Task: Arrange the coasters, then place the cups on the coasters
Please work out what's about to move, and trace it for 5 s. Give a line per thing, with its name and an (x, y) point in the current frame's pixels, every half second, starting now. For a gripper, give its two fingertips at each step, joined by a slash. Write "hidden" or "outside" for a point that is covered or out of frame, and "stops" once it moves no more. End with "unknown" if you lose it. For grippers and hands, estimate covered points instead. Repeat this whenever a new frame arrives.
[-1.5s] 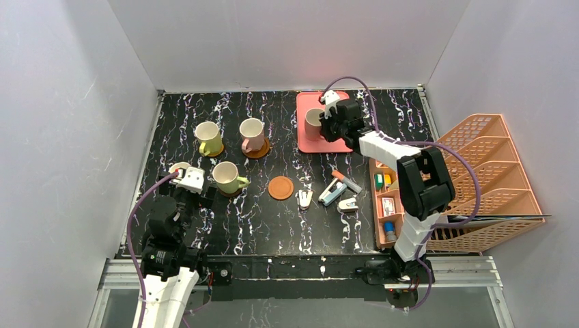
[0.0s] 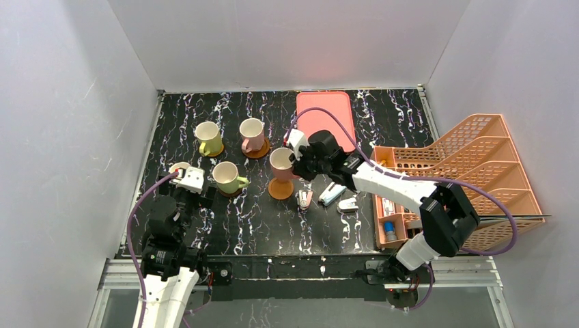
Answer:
pink mug: (283, 164) (281, 170) (280, 175) stops
robot's left gripper: (179, 174)/(209, 180) (178, 174)/(208, 180) (178, 174)/(208, 180) (179, 174)/(208, 180) (179, 174)/(208, 180) (179, 174)/(208, 180) (179, 174)/(208, 181) (179, 174)/(208, 181) (179, 174)/(208, 181) (186, 174)/(214, 183) (194, 168)/(219, 179)
robot's right gripper: (294, 171)/(295, 169) (293, 179)/(294, 177) (291, 181)/(292, 179) (291, 183)/(292, 180) (292, 182)/(293, 180) (292, 184)/(294, 180) (289, 187)/(293, 177) (288, 187)/(297, 166) (290, 162)/(305, 142) (298, 142)/(318, 124) (342, 132)/(366, 119)

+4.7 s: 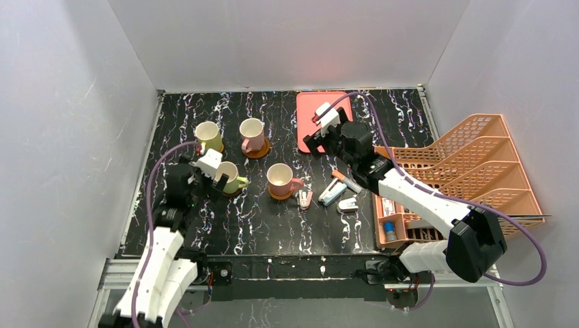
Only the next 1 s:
robot's left gripper: (193, 172)/(218, 183) (194, 158)/(220, 170) (187, 167)/(216, 181)
robot's right gripper: (308, 139)/(330, 121) (359, 136)/(387, 123) (378, 181)/(408, 164)

